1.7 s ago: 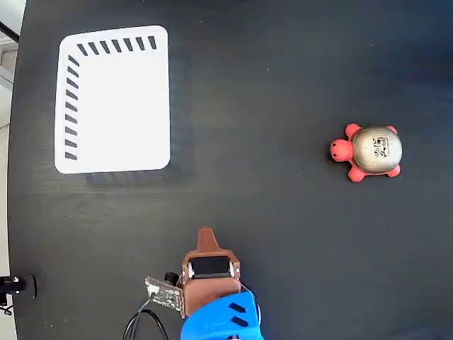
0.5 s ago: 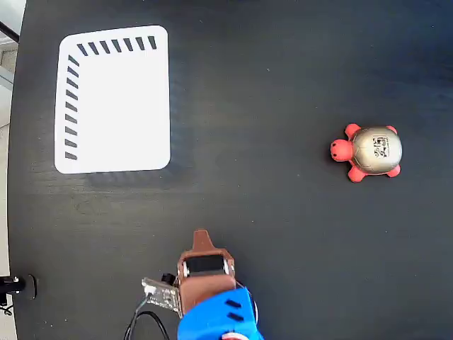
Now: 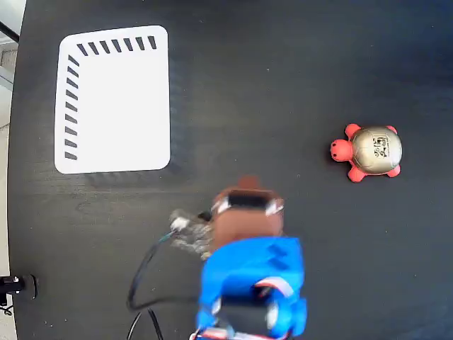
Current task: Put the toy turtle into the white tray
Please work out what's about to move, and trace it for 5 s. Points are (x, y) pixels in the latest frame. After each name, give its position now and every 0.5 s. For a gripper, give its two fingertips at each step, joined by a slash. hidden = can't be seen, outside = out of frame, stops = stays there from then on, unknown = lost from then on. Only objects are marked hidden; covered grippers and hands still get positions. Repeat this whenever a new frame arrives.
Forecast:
red toy turtle with gold shell: (370, 152) (370, 152) (370, 152) (370, 152) (370, 152) (370, 152) (370, 152) (371, 154) (367, 136) (320, 109) (165, 98)
brown gripper on blue arm: (248, 178)/(248, 191) (316, 148)/(311, 180) (383, 118)/(375, 169) (381, 118)/(374, 171) (380, 118)/(372, 172) (378, 118)/(371, 174) (375, 121)/(368, 175) (374, 132)/(368, 175) (372, 110)/(366, 156) (328, 78)/(323, 130) (165, 68)/(174, 120)

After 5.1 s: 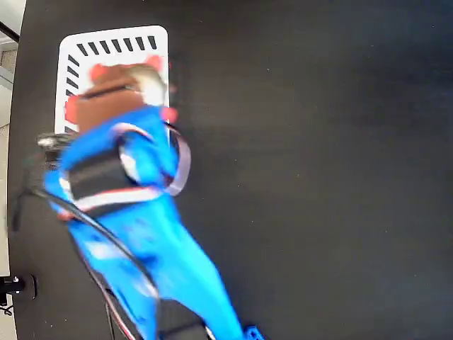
red toy turtle with gold shell: (122, 98) (111, 98) (107, 99) (112, 100) (121, 111) (125, 116) stops
brown gripper on blue arm: (119, 68)/(132, 119) (108, 72)/(123, 120) (103, 75)/(119, 121) (105, 71)/(121, 123) (100, 64)/(119, 124) (83, 69)/(102, 121) (140, 101)/(150, 143) (208, 159)/(209, 193) (207, 209)/(209, 234) (207, 228)/(208, 236) (207, 229)/(208, 236)

